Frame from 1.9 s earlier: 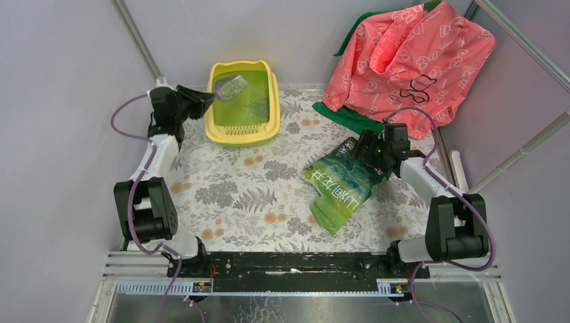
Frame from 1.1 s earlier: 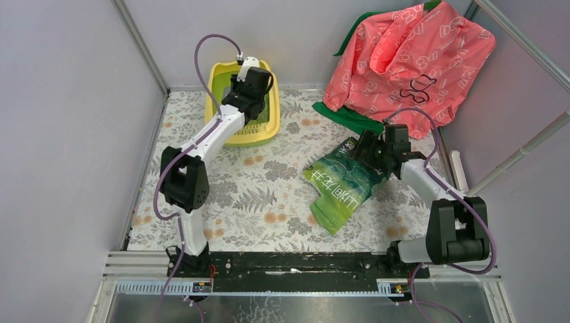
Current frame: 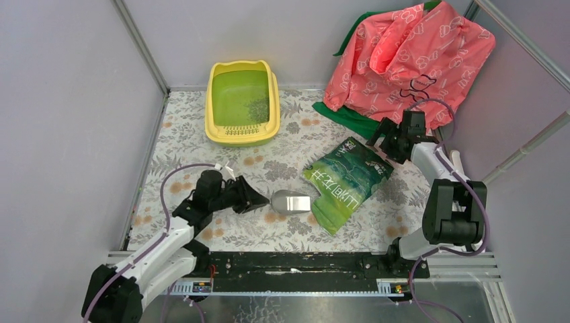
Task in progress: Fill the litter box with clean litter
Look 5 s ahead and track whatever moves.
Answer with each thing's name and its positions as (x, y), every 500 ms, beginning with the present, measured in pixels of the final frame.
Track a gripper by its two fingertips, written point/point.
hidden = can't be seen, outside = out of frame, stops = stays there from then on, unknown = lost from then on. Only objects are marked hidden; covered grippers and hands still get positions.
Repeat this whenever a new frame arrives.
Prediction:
grey metal scoop: (284, 203) (290, 193) (292, 187) (299, 184) (301, 177) (306, 180) hidden hidden hidden hidden hidden
robot's left gripper: (268, 203)/(270, 202) (273, 195)/(276, 193) (276, 189)/(278, 186) (294, 186)/(296, 184) (289, 182)/(291, 179) (292, 186)/(294, 183) (307, 179)/(309, 176) (310, 183)/(312, 180) (305, 184)/(308, 181) (320, 179)/(323, 177) (330, 177)/(331, 175)
robot's right gripper: (367, 143)/(387, 155) (366, 146)/(385, 158) (364, 145)/(382, 158) (362, 144)/(380, 156) (362, 145)/(379, 157) (357, 148)/(376, 158) (352, 150)/(372, 159) stops

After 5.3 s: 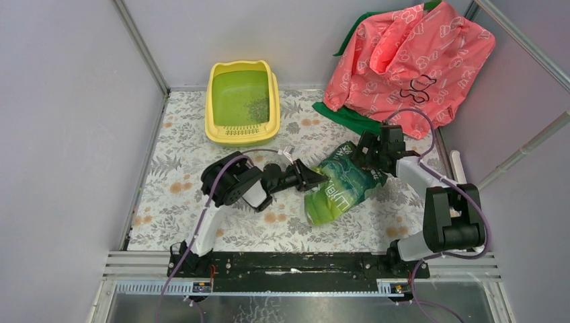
grey metal scoop: hidden hidden (309, 190) (300, 194) (289, 197) (282, 199) (277, 199) (271, 190) (265, 182) (258, 152) (240, 102)
robot's left gripper: (324, 178)/(325, 176) (306, 183)/(307, 181) (294, 188)/(295, 186) (284, 195)/(285, 193) (273, 200)/(273, 197) (264, 199)/(264, 196) (259, 200)/(260, 197) (252, 199)/(252, 196) (248, 186)/(247, 183) (242, 159)/(240, 156) (223, 113)/(222, 109)
robot's right gripper: (352, 156)/(373, 164) (348, 160)/(368, 167) (348, 161)/(368, 168) (347, 162)/(367, 169) (347, 162)/(367, 169) (347, 162)/(367, 169) (346, 160)/(365, 167) (345, 157)/(364, 165) stops

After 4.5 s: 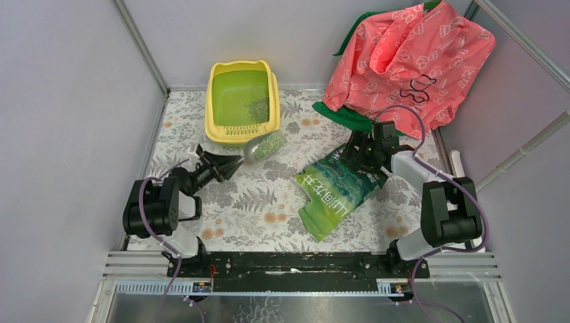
grey metal scoop: (257, 150) (239, 99) (237, 87) hidden (256, 111) (247, 110) (263, 171) (270, 184) (275, 193) (277, 200) (278, 196)
robot's left gripper: (241, 156)/(240, 153) (222, 111)/(221, 108) (217, 92)/(219, 88) (225, 96)/(230, 93) (233, 95)/(239, 95) (236, 110)/(241, 109) (253, 181)/(256, 179) (260, 189)/(262, 187) (259, 197)/(262, 194) (260, 203)/(262, 200) (264, 200)/(265, 197)

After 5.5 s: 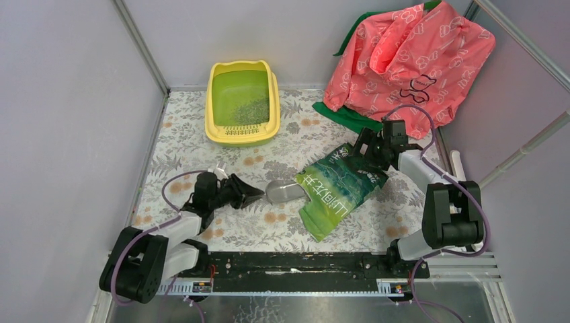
grey metal scoop: (280, 192) (289, 189) (297, 185) (299, 181) hidden hidden hidden hidden hidden (315, 193) (300, 197)
green litter bag: (340, 190) (342, 188) (343, 185) (343, 184) (342, 184) (345, 183) (348, 181) (349, 182) (347, 185) stops
robot's left gripper: (263, 195)/(265, 193) (280, 195)/(281, 192) (282, 185)/(284, 183) (291, 184)/(293, 181) (307, 177)/(309, 175) (317, 178)/(320, 175) (330, 177)/(331, 174) (328, 179)/(329, 177) (316, 182)/(317, 180) (300, 189)/(301, 186) (286, 197)/(286, 194)

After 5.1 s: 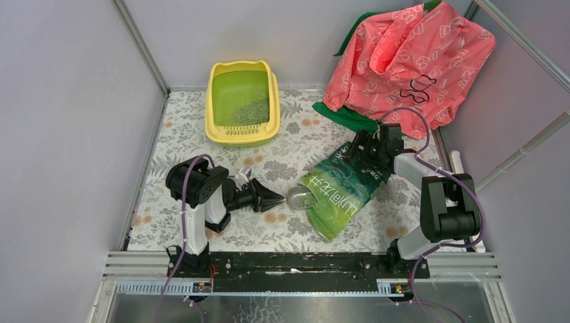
grey metal scoop: (297, 198) (293, 200) (286, 200) (276, 188) (272, 162) (259, 118) (231, 86) (230, 80) (220, 91) (197, 117) (188, 139)
robot's left gripper: (283, 198)/(284, 195) (280, 199)/(281, 197) (266, 203)/(267, 200) (258, 191)/(257, 188) (255, 169)/(254, 166) (241, 125)/(239, 122) (217, 95)/(218, 91) (226, 85)/(230, 83) (229, 89)/(233, 90) (168, 99)/(173, 95) (189, 157)/(191, 153)

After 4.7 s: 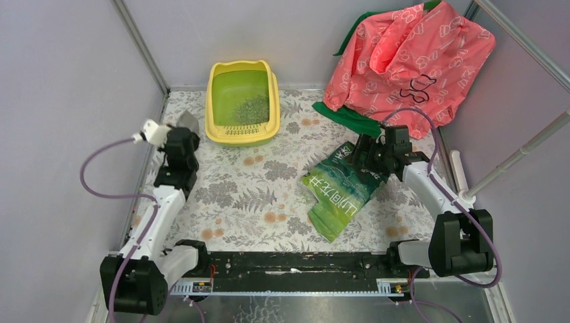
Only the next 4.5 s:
grey metal scoop: (186, 129) (190, 147) (191, 138) stops
green litter bag: (345, 190) (345, 190) (345, 190) (345, 190) (345, 190) (345, 190) (345, 190) (344, 189) (343, 185) (340, 179)
robot's left gripper: (184, 135)/(187, 131) (184, 152)/(185, 148) (195, 162)/(198, 144) (196, 164)/(205, 146) (241, 185)/(256, 175) (294, 169)/(309, 167) (308, 183)/(313, 183) (295, 191)/(300, 190) (280, 180)/(285, 178) (280, 175)/(284, 173)
robot's right gripper: (347, 162)/(368, 168) (346, 164)/(366, 171) (346, 164)/(366, 171) (345, 167)/(367, 173) (332, 198)/(353, 205) (333, 203)/(350, 216) (340, 208)/(356, 222) (336, 202)/(348, 216) (345, 205)/(345, 205) (339, 185)/(339, 185)

